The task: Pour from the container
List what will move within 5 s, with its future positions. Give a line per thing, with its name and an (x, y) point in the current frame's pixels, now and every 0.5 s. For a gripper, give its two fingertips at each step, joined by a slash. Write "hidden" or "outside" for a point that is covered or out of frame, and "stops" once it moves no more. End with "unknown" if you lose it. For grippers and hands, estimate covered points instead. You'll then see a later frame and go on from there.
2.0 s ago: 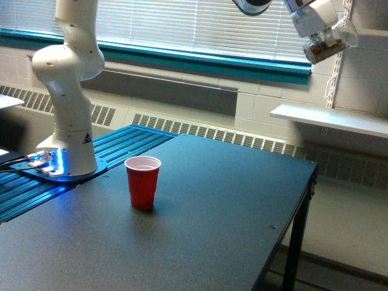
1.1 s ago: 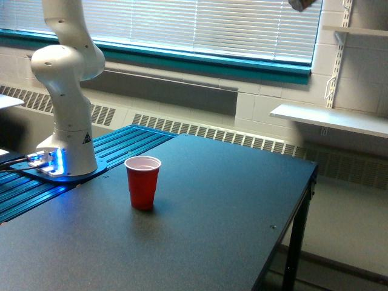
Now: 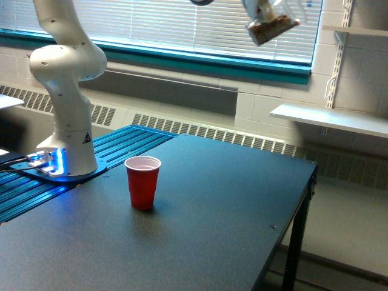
clear cup with almonds: (275, 20) (255, 29) (229, 38) (207, 47) (190, 57) (178, 66) (167, 73) (160, 76) (152, 79) (144, 82) (137, 85)
white robot gripper: (270, 20)/(263, 20) (249, 29)/(246, 29) (221, 39)/(224, 38) (199, 48)/(206, 47) (180, 58)/(191, 56) (166, 68)/(179, 65) (153, 75)/(169, 72) (145, 78)/(162, 75) (136, 81)/(155, 79) (127, 83)/(148, 82) (120, 85)/(142, 85)

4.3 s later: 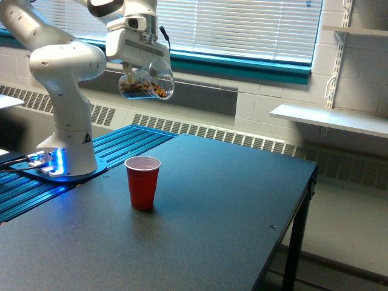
clear cup with almonds: (147, 81) (140, 84) (133, 87) (127, 90) (125, 95) (124, 100) (122, 104) (124, 109) (126, 110) stops
white robot gripper: (130, 82)/(151, 81) (123, 84)/(144, 84) (115, 86)/(138, 87) (109, 89)/(132, 90) (107, 93)/(130, 94) (106, 97)/(129, 98) (104, 101)/(128, 102) (107, 104)/(130, 107) (111, 106)/(132, 109) stops

